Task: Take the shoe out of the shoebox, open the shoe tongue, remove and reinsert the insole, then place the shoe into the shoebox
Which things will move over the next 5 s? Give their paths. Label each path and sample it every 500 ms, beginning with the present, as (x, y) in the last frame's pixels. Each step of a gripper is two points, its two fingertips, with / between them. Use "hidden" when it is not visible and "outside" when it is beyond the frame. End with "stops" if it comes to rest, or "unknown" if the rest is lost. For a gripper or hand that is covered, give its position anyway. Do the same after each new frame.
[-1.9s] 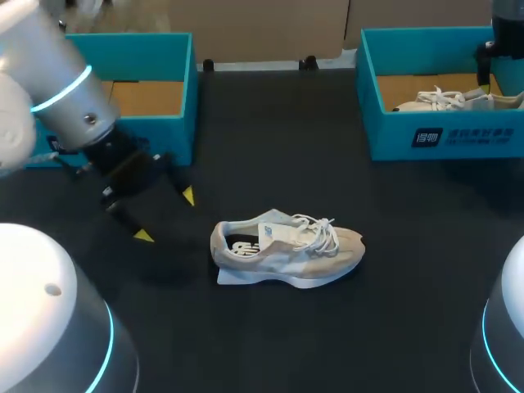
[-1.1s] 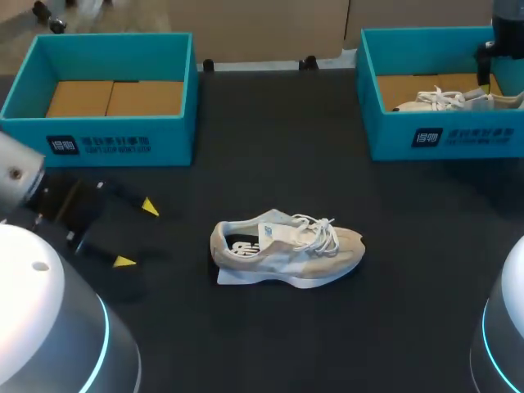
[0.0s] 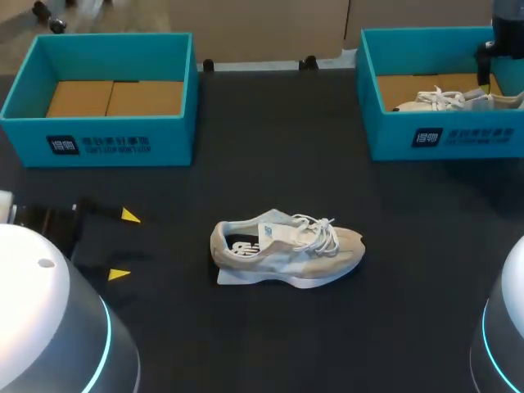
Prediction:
robot's left gripper: (138, 225)/(129, 270) (138, 225)/(129, 270) (140, 227)/(134, 270) (136, 228)/(128, 267) (138, 228)/(130, 267) (153, 236)/(148, 275) (182, 234)/(177, 272) (207, 238)/(203, 276) (222, 239)/(221, 276) (229, 238)/(230, 276) (237, 238)/(238, 275)

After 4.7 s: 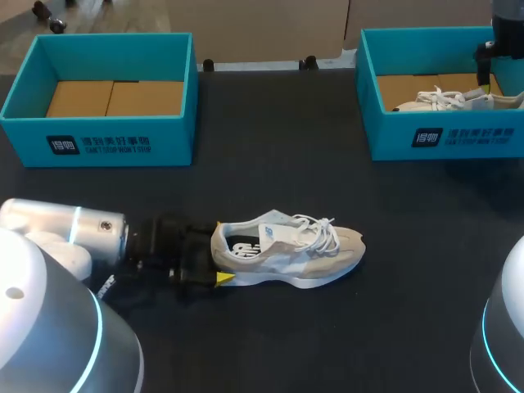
beige and white sneaker: (287, 251) (284, 249) (280, 247) (277, 246) stops
black insole with white logo: (287, 253) (284, 251) (281, 250) (277, 248) stops
robot's right gripper: (489, 92)/outside (489, 92)/outside (489, 92)/outside (489, 92)/outside (488, 92)/outside (444, 90)/(489, 84) (401, 113)/(446, 108) (360, 134)/(406, 133) (341, 148)/(385, 141) (338, 146)/(383, 139) (330, 148)/(375, 143)

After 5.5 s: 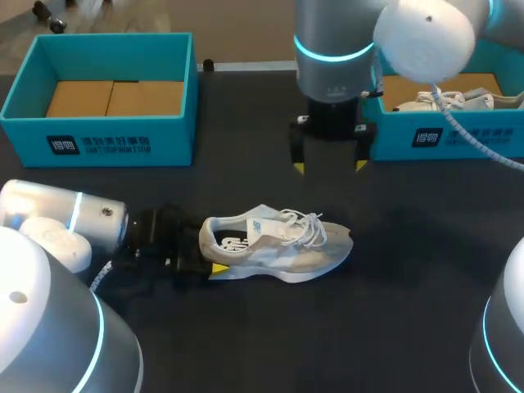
robot's right gripper: (306, 170)/(353, 168) (267, 197)/(315, 196) (249, 211)/(296, 211) (240, 219)/(286, 215) (239, 224)/(283, 218) (240, 227)/(283, 219) (245, 239)/(286, 227) (255, 246)/(293, 231) (272, 241)/(302, 229) (281, 228)/(295, 222) (294, 223)/(296, 223)

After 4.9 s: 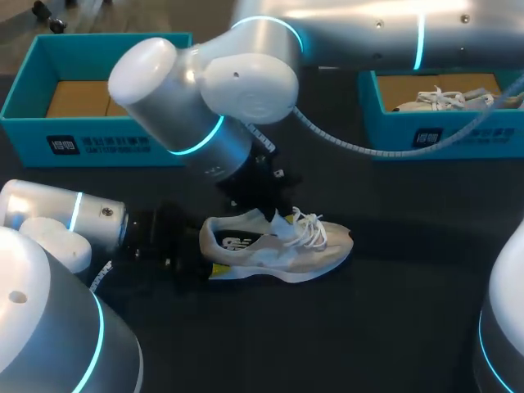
robot's right gripper: (289, 223)/(291, 223) (315, 225)/(317, 224) (337, 237)/(339, 236) (349, 245)/(364, 242) (343, 232)/(363, 228) (322, 209)/(354, 201) (291, 183)/(318, 174) (259, 174)/(284, 158) (247, 176)/(256, 166) (236, 195)/(237, 195) (241, 214)/(241, 214)

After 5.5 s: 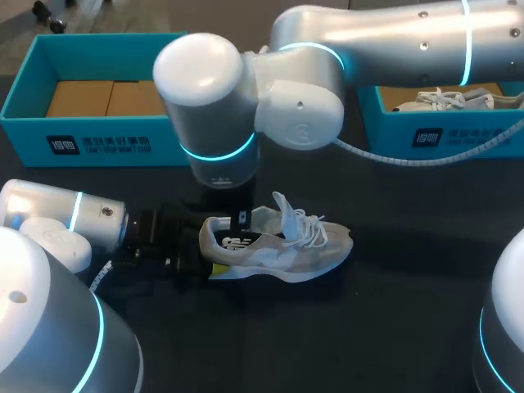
black insole with white logo: (277, 248) (277, 248) (277, 248) (277, 248) (277, 248) (277, 248) (278, 249) (279, 248) (279, 241) (273, 234) (264, 229)
robot's right gripper: (246, 228)/(246, 228) (251, 232)/(251, 232) (251, 233)/(251, 233) (258, 235)/(258, 235) (259, 237)/(259, 229) (256, 245)/(255, 233) (254, 248)/(254, 247) (264, 251)/(264, 250) (274, 232)/(274, 231) (262, 215)/(262, 215) (250, 206)/(249, 205)

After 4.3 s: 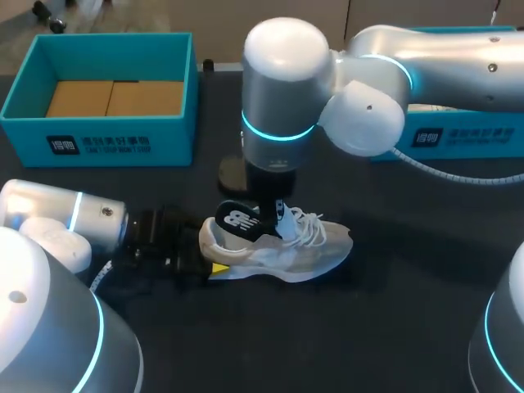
black insole with white logo: (276, 237) (268, 230) (260, 227) (259, 226) (259, 226) (259, 226) (259, 226) (259, 226) (259, 226) (259, 226) (256, 223)
robot's right gripper: (266, 222)/(266, 221) (256, 209)/(255, 208) (242, 206)/(241, 203) (241, 215)/(232, 187) (246, 219)/(234, 184) (244, 221)/(237, 188) (239, 215)/(241, 190) (244, 210)/(242, 193) (244, 210)/(240, 202) (234, 217)/(231, 212) (232, 212)/(231, 212)

